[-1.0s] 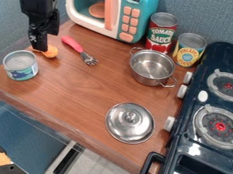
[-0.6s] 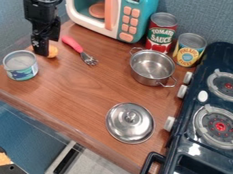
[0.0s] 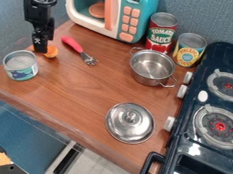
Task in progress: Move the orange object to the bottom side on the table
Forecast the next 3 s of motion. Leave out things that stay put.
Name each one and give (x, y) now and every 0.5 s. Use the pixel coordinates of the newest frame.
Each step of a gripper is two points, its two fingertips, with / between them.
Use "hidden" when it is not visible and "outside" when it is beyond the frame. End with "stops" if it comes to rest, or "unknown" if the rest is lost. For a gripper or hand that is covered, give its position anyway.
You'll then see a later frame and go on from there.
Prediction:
orange toy food: (47, 50) (49, 49) (51, 47) (51, 44) (58, 53) (64, 87) (63, 101)
black robot gripper: (41, 52)/(49, 40) (43, 55)/(47, 45) (45, 53)/(48, 45) (45, 50)/(48, 42) (51, 60)/(54, 51) (56, 93)/(59, 84) (55, 107)/(59, 98)

